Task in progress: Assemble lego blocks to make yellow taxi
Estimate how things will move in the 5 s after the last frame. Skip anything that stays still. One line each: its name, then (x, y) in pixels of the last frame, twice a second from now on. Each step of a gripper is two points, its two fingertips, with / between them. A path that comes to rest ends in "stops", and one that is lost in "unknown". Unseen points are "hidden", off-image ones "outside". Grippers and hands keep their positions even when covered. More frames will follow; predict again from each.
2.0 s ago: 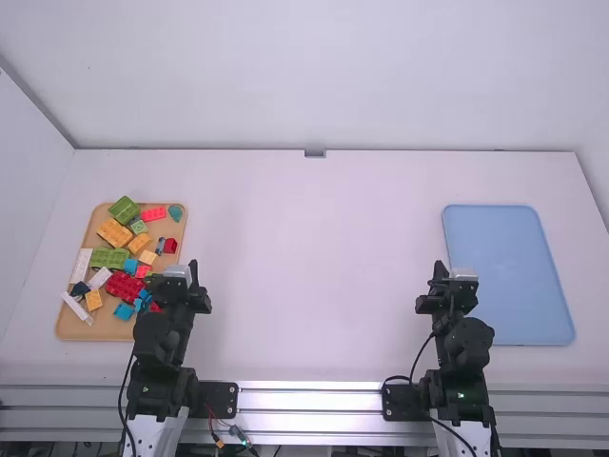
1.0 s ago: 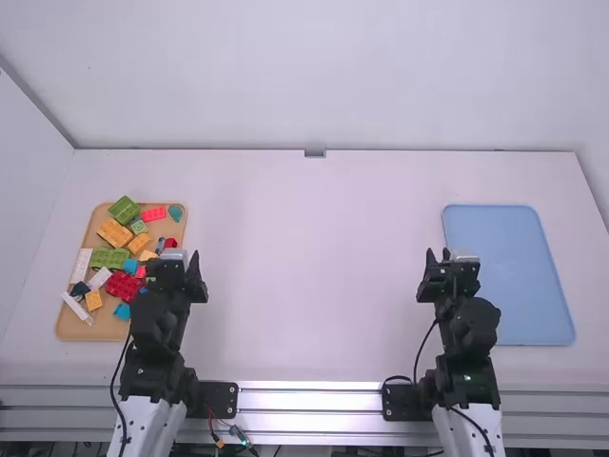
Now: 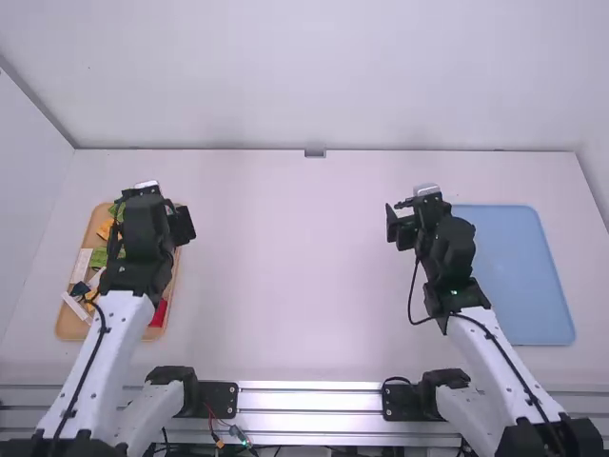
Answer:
robot's left gripper: (140, 221)/(178, 211) (96, 229)/(134, 207) (88, 233)/(121, 208) (98, 235)/(122, 215) (102, 244)/(127, 225) (104, 245)/(128, 227) (102, 243)/(124, 227) (103, 246)/(125, 227) (104, 251)/(125, 233) (97, 245)/(120, 227) (102, 249)/(119, 233)

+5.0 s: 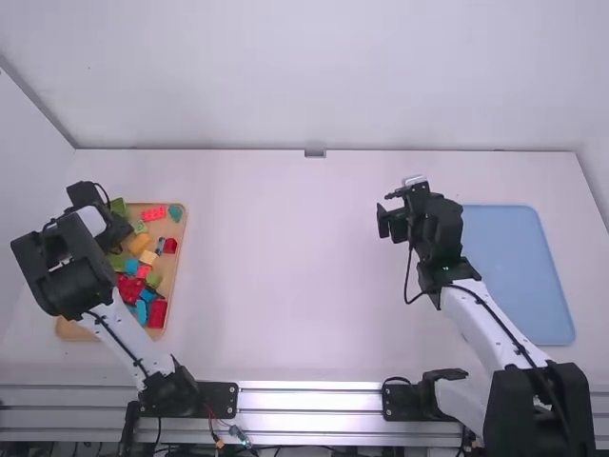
yellow wheeled car base: (110, 238) (111, 239) (112, 239) (113, 240) (113, 239) (113, 239) (119, 232) (156, 204) (252, 232) (310, 273) (313, 284)
green wheeled car base: (108, 262) (108, 266) (108, 269) (108, 272) (108, 273) (108, 273) (108, 273) hidden (106, 275) stops
robot's left gripper: (102, 249)/(119, 233) (100, 251)/(116, 236) (111, 253)/(126, 238) (105, 263)/(129, 235) (99, 254)/(123, 225) (107, 255)/(125, 235) (107, 252)/(122, 237) (111, 222)/(132, 211) (250, 224)/(265, 237) (306, 267)/(309, 289) (300, 274)/(300, 295)
robot's right gripper: (377, 205)/(417, 192) (377, 204)/(417, 192) (377, 205)/(417, 192) (377, 205)/(417, 192) (377, 205)/(416, 192) (375, 205)/(415, 192) (375, 205)/(415, 192) (375, 205)/(415, 192) (375, 209)/(414, 196) (382, 214)/(425, 200) (384, 215)/(426, 201)

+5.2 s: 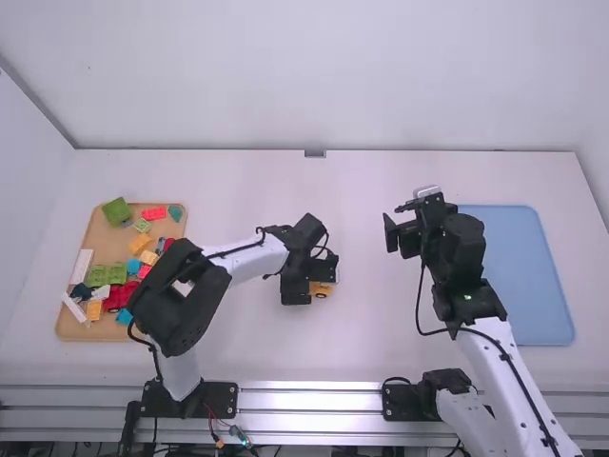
robot's left gripper: (302, 265)/(302, 300) (288, 252)/(293, 289) (186, 221)/(223, 229) (142, 258)/(174, 238) (138, 263)/(160, 243) (136, 264)/(160, 236) (143, 262)/(160, 241) (139, 257)/(153, 238) (142, 262)/(155, 245) (140, 263)/(151, 246) (144, 268)/(153, 255)

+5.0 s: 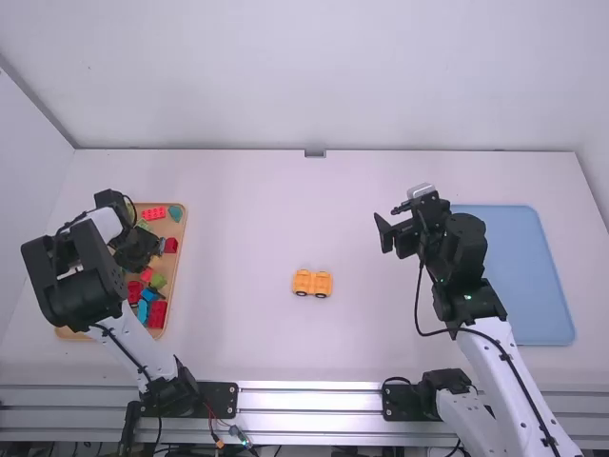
small pale yellow brick: (152, 261) (152, 262) (148, 255) (178, 244) (233, 257) hidden hidden hidden (267, 281) stops
robot's left gripper: (144, 268)/(153, 255) (146, 267)/(153, 258) (141, 261)/(148, 253) (168, 248)/(174, 240) (240, 264)/(247, 257) (261, 283)/(265, 274) (266, 283)/(267, 274) (268, 287)/(269, 274) (265, 301)/(271, 269) (252, 247)/(283, 224) (247, 207)/(278, 231)

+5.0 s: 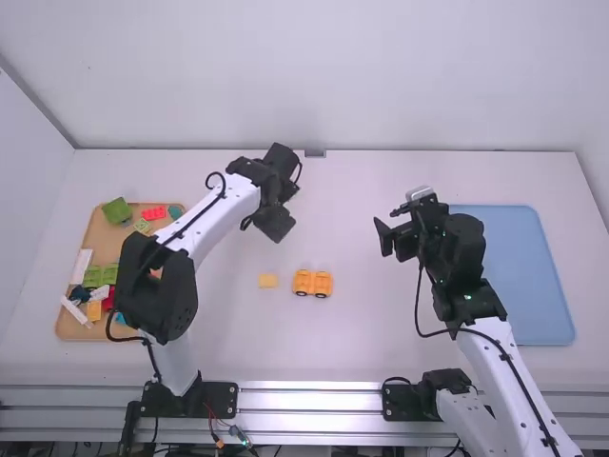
small pale yellow brick: (267, 281) (267, 281) (267, 281) (267, 281) (267, 281) (267, 281) (267, 281) (267, 281) (266, 282) (277, 278) (288, 277)
robot's left gripper: (247, 207)/(278, 231) (273, 242)/(266, 275) (271, 258)/(265, 295) (270, 263)/(269, 299) (271, 268)/(271, 290) (271, 276)/(272, 287) (271, 275)/(271, 288) (271, 275)/(271, 286) (270, 278)/(270, 287) (271, 264)/(271, 274) (294, 272)/(292, 283)
robot's right gripper: (374, 219)/(415, 201) (374, 219)/(415, 201) (374, 219)/(415, 201) (374, 219)/(415, 202) (374, 218)/(415, 201) (371, 216)/(410, 199) (369, 218)/(407, 199) (366, 220)/(403, 200) (357, 233)/(389, 207) (338, 268)/(352, 231) (327, 285)/(336, 244)

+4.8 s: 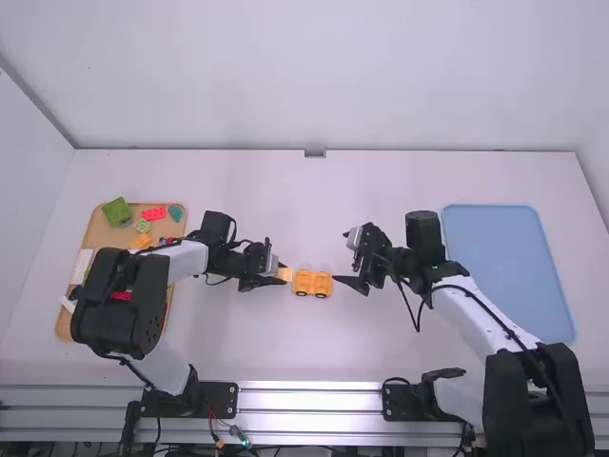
small pale yellow brick: (283, 275) (295, 279) (296, 276) (297, 278) (299, 278) stops
robot's left gripper: (287, 270)/(286, 281) (298, 275)/(296, 285) (299, 271)/(298, 281) (299, 273)/(298, 283) (302, 269)/(301, 279) (302, 271)/(302, 281) (305, 274)/(304, 284) (305, 273)/(305, 283) (305, 275)/(305, 285) (303, 267)/(304, 293) (303, 261)/(304, 273)
robot's right gripper: (332, 277)/(342, 237) (323, 298)/(332, 260) (318, 293)/(324, 258) (313, 298)/(317, 263) (312, 301)/(316, 265) (310, 294)/(313, 272) stops

